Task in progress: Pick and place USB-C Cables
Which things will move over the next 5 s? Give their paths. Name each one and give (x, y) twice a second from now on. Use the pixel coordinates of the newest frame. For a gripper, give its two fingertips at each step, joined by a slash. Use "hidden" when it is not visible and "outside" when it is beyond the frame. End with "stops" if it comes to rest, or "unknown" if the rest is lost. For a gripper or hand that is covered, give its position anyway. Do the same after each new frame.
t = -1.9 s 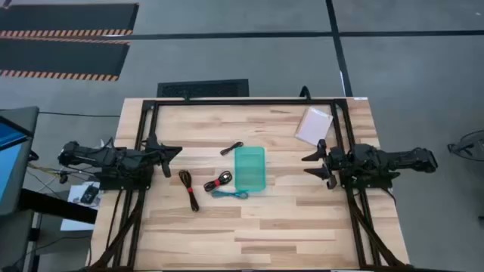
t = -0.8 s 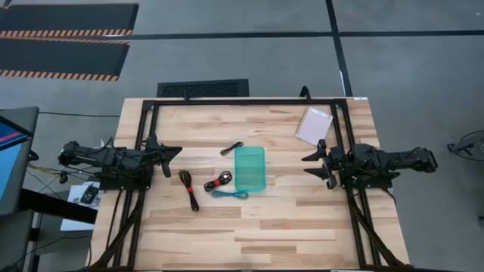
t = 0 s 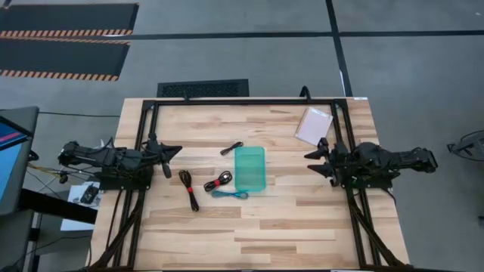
robot's left gripper: (182, 148)/(182, 148) (181, 144)/(181, 144) (181, 143)/(181, 143) (177, 134)/(177, 134) (177, 138)/(177, 140) (190, 162)/(189, 166) (203, 172)/(203, 179) (205, 170)/(206, 177) (215, 160)/(218, 167) (220, 144)/(223, 151) (220, 143)/(222, 150)
robot's right gripper: (307, 166)/(303, 157) (308, 155)/(305, 149) (304, 155)/(303, 149) (310, 148)/(307, 142) (296, 133)/(297, 124) (273, 155)/(276, 146) (258, 196)/(260, 186) (255, 214)/(259, 205) (254, 213)/(258, 204) (245, 201)/(249, 191) (241, 126)/(243, 118)

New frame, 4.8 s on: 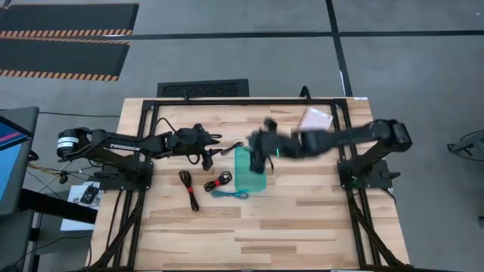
small black cable: (231, 148) (231, 148) (231, 148) (231, 148) (231, 148) (231, 148) (231, 148) (232, 148) (227, 144) (214, 138) (204, 135)
robot's left gripper: (220, 143)/(222, 149) (221, 146)/(222, 153) (220, 147)/(222, 153) (220, 147)/(222, 153) (218, 147)/(220, 153) (222, 138)/(224, 144) (228, 147)/(230, 153) (227, 150)/(228, 152) (224, 149)/(224, 149) (207, 139)/(207, 139) (201, 137)/(201, 137)
robot's right gripper: (243, 146)/(246, 136) (244, 128)/(246, 119) (240, 140)/(241, 128) (242, 143)/(241, 132) (237, 144)/(237, 132) (240, 132)/(240, 119) (250, 127)/(251, 113) (250, 131)/(251, 117) (258, 137)/(258, 122) (278, 130)/(280, 115) (293, 138)/(298, 124)

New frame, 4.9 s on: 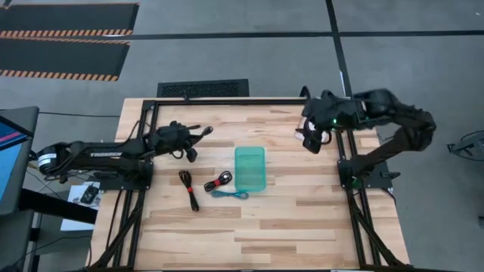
small black cable: (203, 135) (206, 133) (211, 133) (224, 143) (239, 154) (243, 163) (247, 172) stops
robot's left gripper: (201, 137)/(201, 137) (203, 135)/(203, 135) (210, 136)/(210, 136) (223, 147)/(223, 147) (238, 159)/(238, 159) (246, 170)/(246, 170) (246, 174)/(246, 174) (246, 175)/(246, 175) (242, 172)/(242, 172) (243, 171)/(243, 171) (246, 160)/(246, 160)
robot's right gripper: (295, 132)/(302, 117) (277, 152)/(282, 139) (272, 150)/(276, 139) (272, 146)/(277, 136) stops

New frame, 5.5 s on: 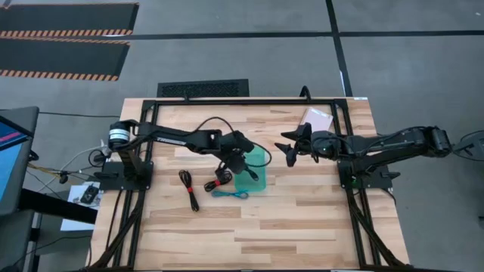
green plastic tray: (250, 168) (250, 168) (241, 168) (240, 168) (242, 167) (242, 166) (242, 166) (242, 166) stops
robot's left gripper: (246, 168)/(246, 168) (244, 170)/(244, 170) (245, 170)/(244, 172) (251, 166)/(248, 169) (256, 160)/(252, 164) (208, 166)/(207, 171) (201, 170)/(200, 176) stops
robot's right gripper: (274, 143)/(281, 134) (275, 144)/(282, 135) (275, 144)/(282, 135) (275, 144)/(282, 135) (275, 144)/(282, 135) (275, 146)/(282, 137) (260, 187)/(264, 177) (247, 198)/(253, 187) (242, 203)/(248, 191) (243, 199)/(246, 193) (242, 202)/(242, 202)

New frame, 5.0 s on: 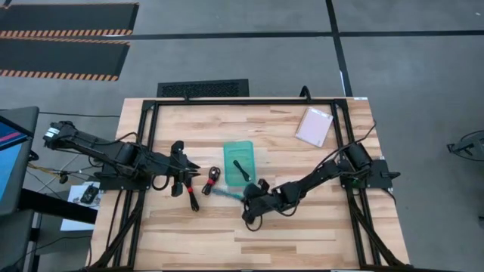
teal cable: (229, 195) (225, 181) (228, 156) (230, 131) (224, 132) (224, 134) (224, 129) (224, 127) (223, 128) (222, 131) (219, 133)
robot's left gripper: (200, 168)/(200, 174) (200, 167)/(200, 173) (200, 162)/(201, 167) (203, 157)/(204, 162) (207, 149)/(209, 154) (199, 138)/(200, 144) (203, 131)/(206, 145) (205, 124)/(208, 139) (207, 124)/(209, 138) (212, 125)/(213, 140) (220, 125)/(221, 140)
robot's right gripper: (242, 202)/(242, 202) (238, 187)/(238, 187) (232, 164)/(232, 164) (234, 145)/(234, 145) (229, 143)/(229, 143) (229, 146)/(230, 145) (229, 143)/(230, 142) (229, 140)/(229, 140) (229, 141)/(229, 140) (227, 143)/(227, 142) (226, 144)/(226, 143)

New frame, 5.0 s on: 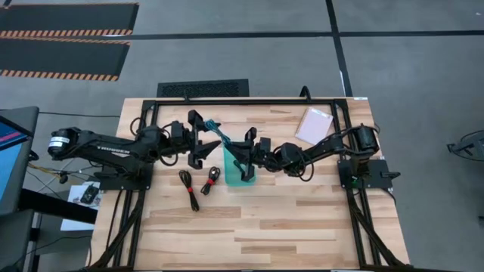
teal cable: (219, 133) (219, 132) (219, 132) (219, 130) (217, 127) (219, 133) (227, 138) (231, 144) (235, 150) (244, 159) (239, 168)
robot's left gripper: (220, 125)/(221, 140) (226, 125)/(226, 136) (227, 130)/(227, 134) (228, 132)/(228, 132) (222, 129)/(222, 129) (225, 132)/(225, 132) (234, 140)/(234, 140) (244, 152)/(244, 152) (245, 158)/(245, 158) (248, 161)/(248, 161) (237, 163)/(237, 163)
robot's right gripper: (226, 144)/(226, 143) (226, 144)/(226, 143) (226, 145)/(226, 144) (224, 142)/(224, 140) (237, 129)/(240, 121) (300, 122)/(302, 112) (325, 131)/(325, 122) (319, 138)/(319, 130) (318, 139)/(318, 131) (317, 140)/(317, 132) (315, 142)/(315, 134)

